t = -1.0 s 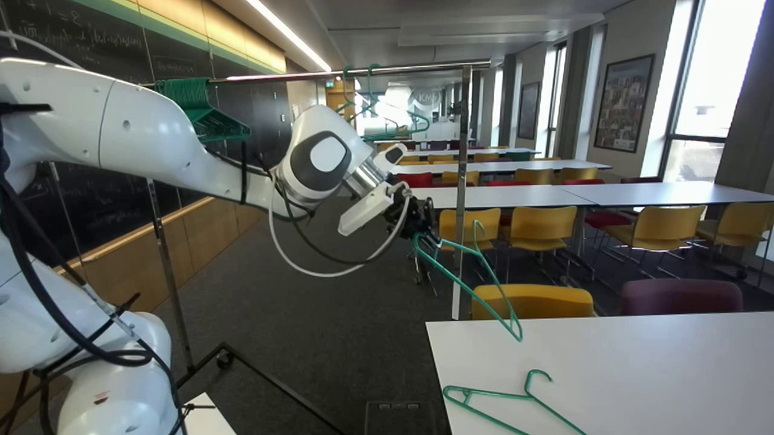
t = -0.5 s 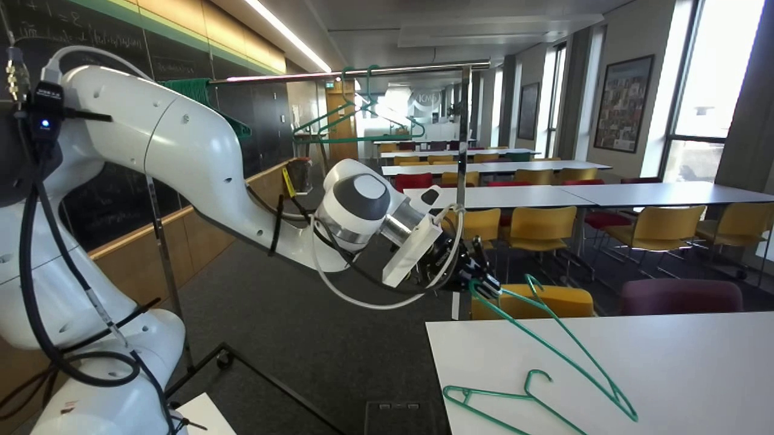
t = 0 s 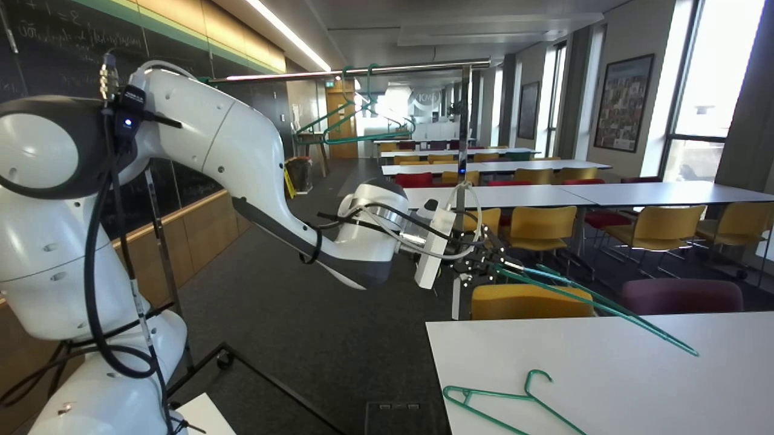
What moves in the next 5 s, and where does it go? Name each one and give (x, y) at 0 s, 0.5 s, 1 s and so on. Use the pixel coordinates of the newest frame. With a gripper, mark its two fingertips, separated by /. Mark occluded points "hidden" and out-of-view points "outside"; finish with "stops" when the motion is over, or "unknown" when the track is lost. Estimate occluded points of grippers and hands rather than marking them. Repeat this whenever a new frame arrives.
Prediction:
green plastic hanger: (591, 303) (572, 312) (574, 340) (568, 352) (557, 358) (552, 360) (550, 359) (552, 383) (551, 408) (545, 417) (543, 419)
gripper: (523, 269)/(521, 273) (513, 284)/(511, 287) (517, 311)/(515, 314) (518, 328)/(516, 331) (508, 331)/(505, 333) (500, 336)/(498, 338) (500, 332)/(498, 334) (498, 354)/(497, 357) (504, 379)/(497, 388) (490, 389)/(465, 404) (465, 388)/(433, 390)

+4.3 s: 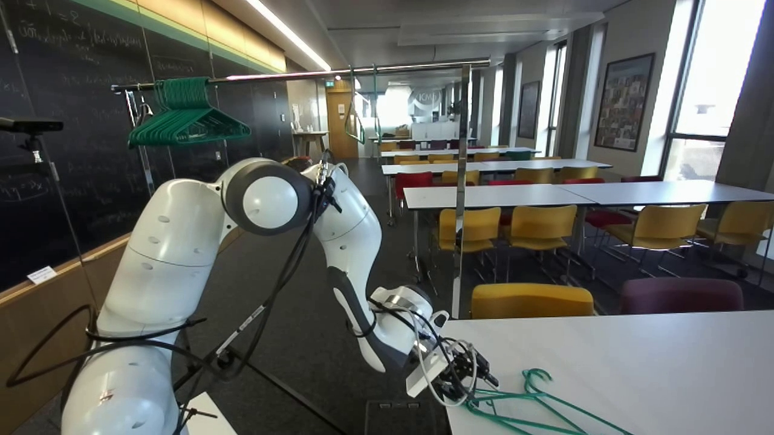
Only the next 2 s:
gripper: (497, 387)/(479, 403) (477, 387)/(446, 394) (424, 387)/(393, 382) (418, 344)/(388, 342) (399, 325)/(368, 319)

